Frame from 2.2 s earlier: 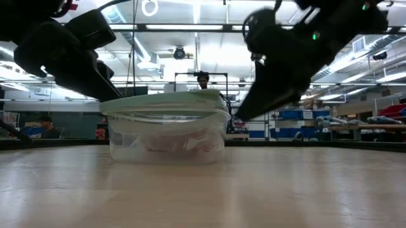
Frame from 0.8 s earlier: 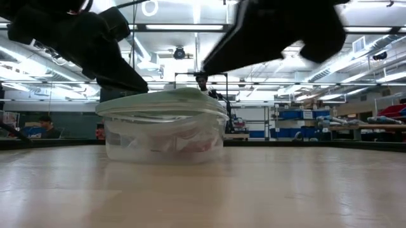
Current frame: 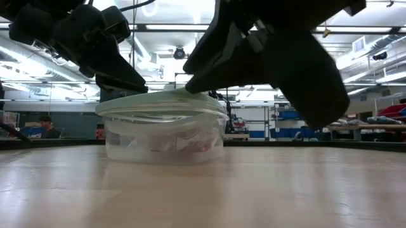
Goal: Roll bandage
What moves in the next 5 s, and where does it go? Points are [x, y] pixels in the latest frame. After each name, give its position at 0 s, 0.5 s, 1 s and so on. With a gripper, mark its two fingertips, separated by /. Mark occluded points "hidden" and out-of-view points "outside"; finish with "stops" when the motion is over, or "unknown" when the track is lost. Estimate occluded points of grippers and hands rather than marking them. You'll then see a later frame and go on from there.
clear plastic container: [164, 135] [164, 135] [165, 135] [166, 134] [166, 134] [166, 134] [160, 134] [152, 134] [146, 134] [144, 135] [142, 135]
pale green lid: [161, 103] [161, 104] [161, 103] [162, 100] [164, 101] [166, 104] [162, 102] [155, 98] [148, 102] [145, 103] [144, 105]
robot's left gripper: [147, 91]/[145, 84] [145, 94]/[143, 88] [141, 99]/[139, 94] [141, 99]/[139, 94] [141, 99]/[139, 94] [140, 100]/[137, 95] [140, 100]/[138, 95] [142, 97]/[140, 92] [132, 110]/[128, 106] [131, 111]/[127, 107] [128, 112]/[125, 107]
robot's right gripper: [191, 88]/[188, 72] [187, 99]/[184, 85] [187, 94]/[187, 92] [190, 86]/[190, 85] [191, 76]/[191, 76] [197, 84]/[196, 83] [193, 85]/[193, 85] [182, 77]/[182, 76] [174, 92]/[173, 90] [171, 109]/[169, 96] [163, 116]/[161, 104]

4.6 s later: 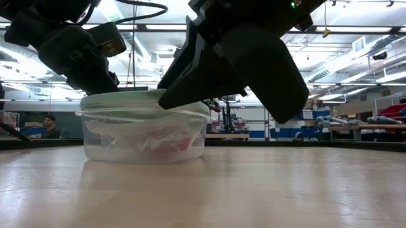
robot's left gripper: [131, 111]/[127, 107] [128, 112]/[124, 107] [126, 112]/[121, 107] [124, 113]/[118, 106] [125, 112]/[119, 105] [125, 111]/[118, 105] [126, 111]/[119, 104] [129, 107]/[123, 99] [127, 107]/[121, 98] [140, 117]/[135, 110] [143, 115]/[139, 108]
robot's right gripper: [167, 109]/[165, 96] [166, 113]/[165, 101] [170, 93]/[170, 83] [172, 77]/[174, 75] [154, 74]/[159, 75] [178, 107]/[181, 108] [216, 87]/[219, 88] [238, 132]/[241, 131] [219, 136]/[224, 138] [202, 133]/[207, 135] [191, 124]/[196, 126]

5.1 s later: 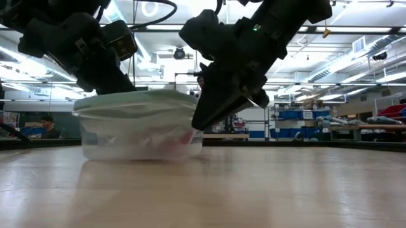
robot's left gripper: [143, 115]/[139, 107] [149, 122]/[145, 115] [150, 122]/[145, 114] [149, 123]/[144, 114] [149, 122]/[144, 114] [149, 121]/[144, 113] [149, 121]/[144, 113] [149, 120]/[144, 111] [149, 120]/[144, 111] [150, 119]/[144, 110] [153, 116]/[148, 108]
robot's right gripper: [193, 124]/[198, 126] [189, 134]/[194, 135] [200, 108]/[203, 110] [154, 103]/[155, 104] [137, 51]/[138, 51] [142, 79]/[142, 79] [154, 68]/[154, 68] [135, 57]/[135, 57] [136, 42]/[136, 42] [157, 18]/[156, 19] [139, 49]/[140, 49]

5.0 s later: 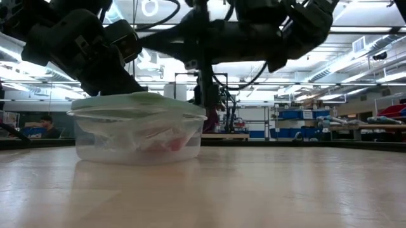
robot's left gripper: [153, 116]/[148, 108] [154, 116]/[149, 107] [154, 116]/[149, 107] [154, 115]/[149, 106] [153, 116]/[149, 107] [154, 115]/[149, 106] [164, 91]/[157, 80] [145, 36]/[148, 45] [147, 33]/[147, 50] [141, 29]/[141, 37] [136, 3]/[140, 5]
robot's right gripper: [139, 49]/[140, 49] [136, 39]/[136, 39] [140, 17]/[140, 17] [142, 46]/[142, 46] [175, 85]/[175, 85] [182, 115]/[182, 115] stops

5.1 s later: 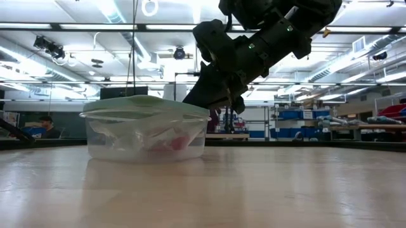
clear plastic container: [145, 135] [145, 135] [145, 135] [145, 135] [145, 135] [145, 135] [145, 135] [145, 135] [143, 135] [141, 135] [136, 135]
pale green lid: [146, 108] [146, 108] [145, 108] [145, 108] [145, 108] [145, 108] [145, 108] [145, 108] [144, 108] [141, 107] [137, 106]
robot's left gripper: outside outside [80, 11]/outside [104, 29]/[101, 17] [146, 21]/[144, 10] [129, 36]/[129, 24] [150, 28]/[148, 15] [150, 25]/[148, 14] [144, 41]/[144, 29] outside [136, 18]/[135, 6]

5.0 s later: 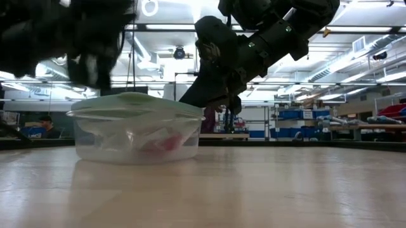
clear plastic container: [136, 135] [136, 135] [131, 135] [129, 135] stops
pale green lid: [137, 106] [137, 106] [132, 105] [130, 105] [126, 104] [124, 104] [126, 104] stops
robot's left gripper: [136, 18]/[135, 6] outside outside [128, 11]/outside outside [146, 16]/[145, 5] [143, 47]/[143, 36] [143, 48]/[144, 37] [140, 46]/[140, 34] [138, 51]/[138, 39] [138, 44]/[138, 32]
robot's right gripper: [180, 113]/[180, 113] [181, 113]/[181, 113] [180, 112]/[180, 112] [180, 112]/[180, 112] [179, 111]/[179, 111] [179, 110]/[179, 110] [173, 49]/[173, 49] [164, 25]/[164, 25] [129, 55]/[129, 55] [148, 95]/[148, 95] [112, 3]/[112, 3]

